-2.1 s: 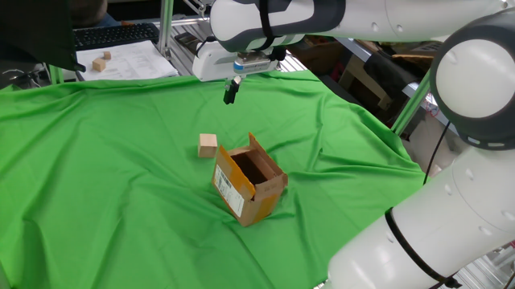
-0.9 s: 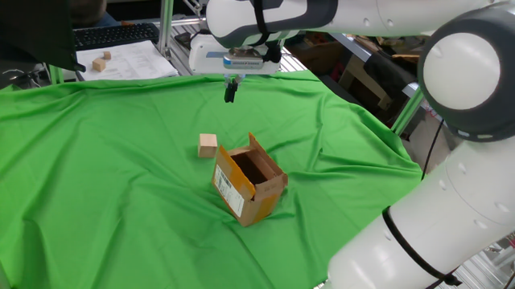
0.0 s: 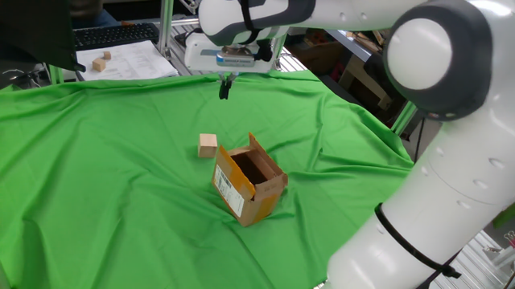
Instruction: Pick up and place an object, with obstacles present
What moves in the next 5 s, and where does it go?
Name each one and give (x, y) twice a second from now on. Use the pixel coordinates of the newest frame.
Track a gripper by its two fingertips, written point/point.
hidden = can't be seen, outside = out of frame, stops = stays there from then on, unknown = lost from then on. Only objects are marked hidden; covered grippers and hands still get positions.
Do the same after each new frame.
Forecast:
gripper: (224, 97)/(224, 97) (222, 98)/(222, 98) (221, 98)/(221, 98) (221, 98)/(221, 98) (221, 100)/(221, 100) (219, 109)/(219, 109) (216, 112)/(216, 112) (208, 123)/(208, 123) (207, 128)/(207, 128) (206, 135)/(206, 135) (206, 136)/(206, 136)

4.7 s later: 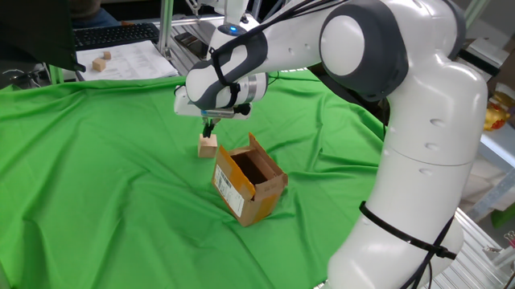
gripper: (206, 135)/(206, 135) (206, 136)/(206, 136) (206, 136)/(206, 136) (206, 136)/(206, 136) (220, 137)/(192, 136) (218, 140)/(190, 139) (217, 141)/(190, 140) (217, 140)/(190, 140) (217, 140)/(190, 140) (217, 140)/(190, 140) (211, 140)/(197, 140)

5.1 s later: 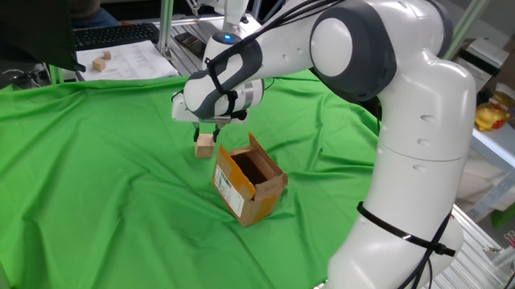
wooden cube: (204, 145) (209, 136) (211, 134) (211, 134) (217, 125) (221, 124) (223, 126) (224, 129) (225, 134) (226, 141) (225, 147)
gripper: (212, 140)/(198, 140) (215, 131)/(201, 131) (218, 128)/(203, 127) (218, 128)/(203, 127) (223, 121)/(207, 120) (229, 115)/(213, 114) (232, 120)/(215, 119) (232, 122)/(215, 121) (232, 121)/(216, 121) (234, 128)/(217, 128) (233, 144)/(215, 143)

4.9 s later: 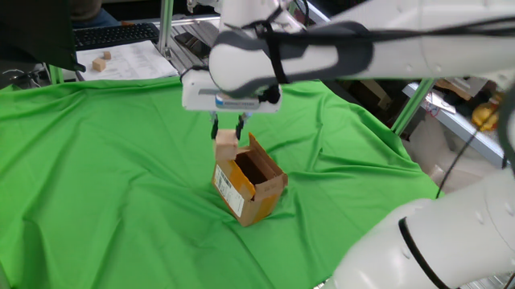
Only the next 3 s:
wooden cube: (226, 144) (220, 157) (214, 169) (208, 179) (204, 185) (205, 188) (215, 200)
gripper: (234, 139)/(216, 138) (231, 150)/(213, 150) (223, 162)/(205, 161) (216, 172)/(199, 172) (212, 178)/(195, 178) stops

